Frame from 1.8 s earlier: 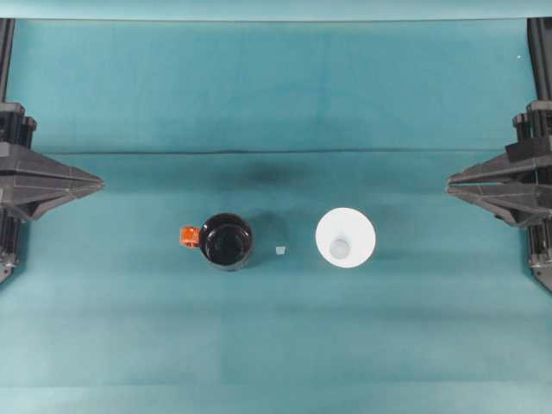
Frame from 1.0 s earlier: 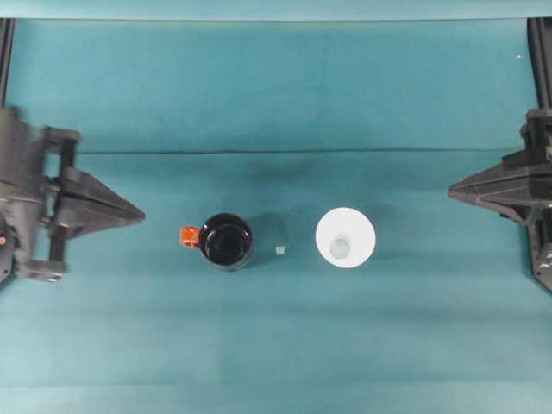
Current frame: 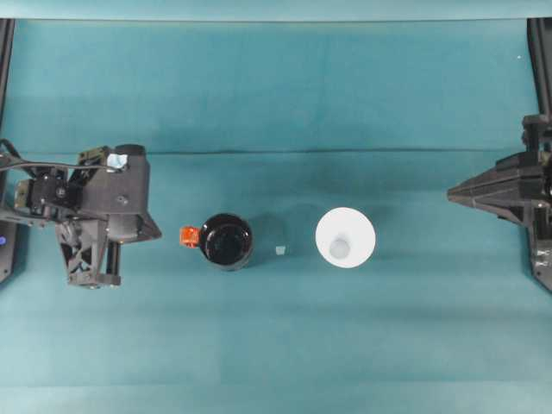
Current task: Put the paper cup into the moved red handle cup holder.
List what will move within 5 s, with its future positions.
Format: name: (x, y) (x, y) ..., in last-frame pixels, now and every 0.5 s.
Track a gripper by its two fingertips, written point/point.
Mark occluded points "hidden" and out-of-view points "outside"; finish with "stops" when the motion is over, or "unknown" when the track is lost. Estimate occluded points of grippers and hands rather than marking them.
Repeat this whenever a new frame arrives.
black cup holder with red handle: (223, 241) (223, 241) (223, 241) (223, 241) (223, 241) (223, 241) (223, 241) (226, 232) (250, 219) (274, 228) (275, 233)
robot's left gripper: (162, 234)/(162, 236) (168, 223)/(167, 239) (179, 205)/(174, 262) (197, 209)/(189, 263) (204, 212)/(196, 264) (204, 214)/(197, 263) (202, 235)/(199, 249) (202, 219)/(199, 234) (227, 207)/(225, 223) (254, 218)/(251, 233) (252, 226)/(249, 240)

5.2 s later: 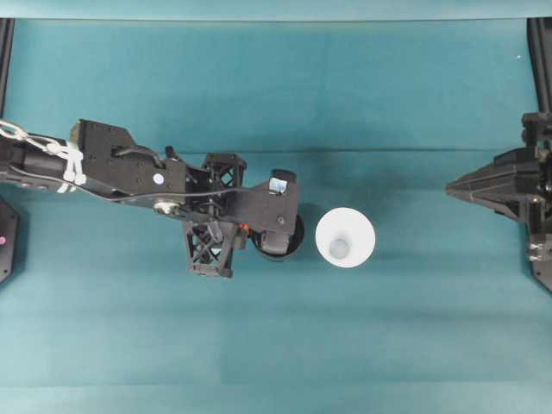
robot's left gripper: (252, 226)/(249, 241) (251, 237)/(249, 251) (256, 232)/(254, 247) (253, 233)/(250, 247) (254, 233)/(251, 247) (253, 232)/(252, 246) (256, 233)/(255, 247) (261, 217)/(252, 269) (248, 213)/(237, 266) (195, 190)/(184, 248) (177, 188)/(165, 247)
robot's right gripper: (452, 188)/(452, 188) (452, 186)/(452, 186) (452, 186)/(452, 186) (452, 186)/(452, 186) (452, 187)/(452, 187) (452, 189)/(452, 189) (455, 191)/(455, 190) (458, 190)/(458, 190) (458, 190)/(458, 190) (456, 194)/(457, 191) (442, 209)/(450, 174)

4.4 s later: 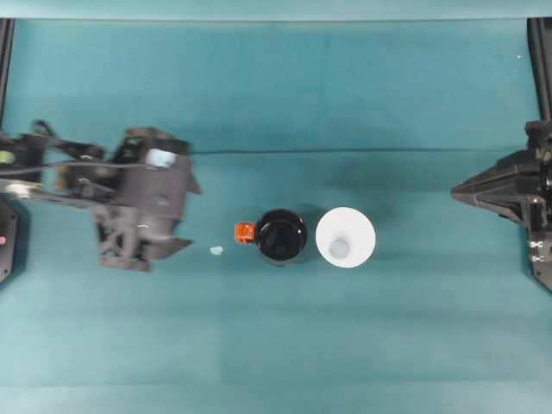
white paper cup: (345, 237) (345, 237) (345, 237) (345, 237) (345, 237) (345, 237) (345, 238) (350, 234) (341, 212) (300, 204) (281, 216)
robot's left gripper: (206, 190)/(195, 249) (180, 189)/(168, 248) (164, 187)/(152, 247) (157, 188)/(145, 248) (156, 189)/(144, 248) (156, 189)/(144, 248) (156, 189)/(144, 248) (155, 189)/(144, 248) (155, 190)/(144, 248) (154, 190)/(145, 249) (154, 194)/(144, 252)
robot's right gripper: (456, 194)/(456, 192) (448, 201)/(451, 181) (395, 222)/(415, 167) (338, 230)/(363, 179) (336, 236)/(361, 187) (339, 235)/(363, 187) (351, 219)/(352, 216) (357, 222)/(357, 222) (350, 188)/(350, 188) (301, 178)/(301, 178) (281, 192)/(281, 192)

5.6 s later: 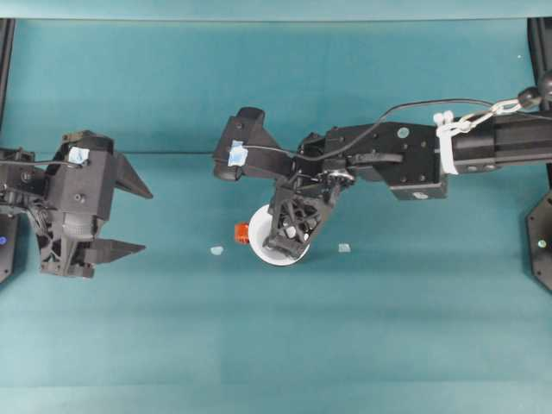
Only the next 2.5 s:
robot's right gripper: (281, 212)/(281, 212) (281, 212)/(281, 212) (269, 222)/(279, 197) (264, 236)/(283, 184) (280, 217)/(296, 157) (302, 222)/(312, 158)

